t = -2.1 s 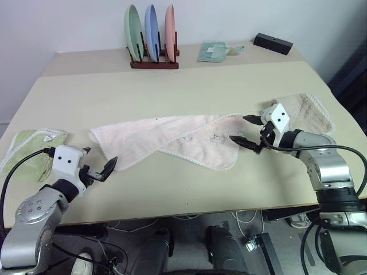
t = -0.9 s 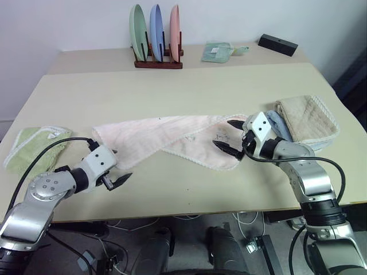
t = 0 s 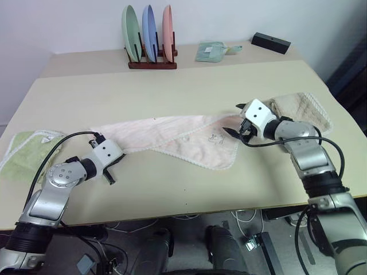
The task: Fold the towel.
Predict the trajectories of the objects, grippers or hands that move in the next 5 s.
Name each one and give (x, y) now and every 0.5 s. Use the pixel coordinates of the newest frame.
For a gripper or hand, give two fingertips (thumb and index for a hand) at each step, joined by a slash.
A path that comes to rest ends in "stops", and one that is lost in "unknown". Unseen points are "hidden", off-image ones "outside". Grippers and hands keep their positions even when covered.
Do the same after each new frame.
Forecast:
pink towel: (170, 137) (165, 138) (153, 101) (144, 87) (159, 144) (161, 144) (161, 141) (157, 139) (158, 139) (159, 138) (165, 137)
left gripper: (123, 152)/(126, 154) (117, 157)/(119, 159) (92, 109)/(94, 111) (67, 94)/(69, 97) (84, 164)/(86, 166) (89, 148)/(91, 150) (94, 142)/(96, 143) (83, 135)/(96, 143) (125, 140)/(139, 153) (166, 145)/(181, 163) (179, 150)/(195, 169)
right gripper: (236, 105)/(222, 127) (232, 108)/(229, 117) (236, 69)/(236, 73) (246, 61)/(246, 66) (241, 132)/(241, 137) (229, 119)/(228, 124) (224, 117)/(223, 121) (224, 112)/(221, 120) (223, 122)/(223, 129) (223, 133)/(225, 138) (231, 130)/(233, 134)

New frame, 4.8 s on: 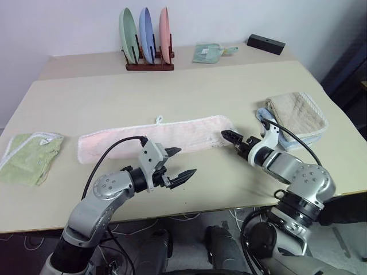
pink towel: (158, 138) (177, 136) (186, 137) (187, 139) (186, 140) (185, 140) (186, 140) (187, 139) (158, 133) (176, 138) (176, 138)
left gripper: (181, 149)/(197, 169) (176, 150)/(192, 170) (177, 148)/(192, 167) (177, 147)/(193, 167) (169, 151)/(186, 168) (151, 156)/(172, 167) (132, 163)/(147, 153) (136, 150)/(140, 151) (113, 112)/(116, 111) (193, 147)/(196, 148) (183, 141)/(193, 148)
right gripper: (221, 132)/(223, 136) (248, 127)/(249, 131) (228, 128)/(229, 131) (211, 132)/(205, 142) (209, 130)/(200, 143) (207, 133)/(204, 137) (196, 101)/(185, 128) (188, 127)/(179, 155) (200, 133)/(189, 157) (204, 137)/(193, 159) (207, 135)/(198, 154)
human hand: outside outside outside outside outside outside outside outside outside (366, 95)/(363, 93) (352, 85)/(347, 83)

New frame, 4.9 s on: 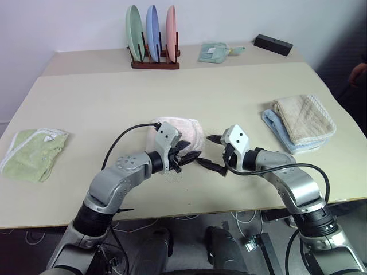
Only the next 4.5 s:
pink towel: (176, 138) (175, 139) (174, 140) (173, 140) (177, 140) (172, 127) (83, 130) (28, 143) (25, 146) (23, 148)
left gripper: (190, 143)/(201, 151) (155, 133)/(158, 135) (164, 138)/(165, 139) (145, 134)/(155, 135) (153, 137)/(161, 135) (160, 130)/(162, 127) (74, 135)/(74, 132) (50, 147)/(53, 147) (95, 132)/(112, 139) (122, 123)/(147, 135)
right gripper: (206, 137)/(196, 159) (210, 128)/(208, 132) (192, 133)/(191, 136) (195, 126)/(188, 143) (196, 131)/(187, 159) (194, 137)/(187, 165) (197, 134)/(189, 161) (207, 131)/(198, 155) (231, 122)/(218, 143) (246, 117)/(231, 135)
human hand: (355, 85)/(350, 84) (341, 82)/(336, 81) (341, 80)/(336, 79) (340, 79)/(334, 78) (345, 83)/(340, 81) (346, 84)/(341, 82) (346, 85)/(341, 83) (346, 87)/(341, 85) (343, 83)/(337, 81) (341, 80)/(335, 79)

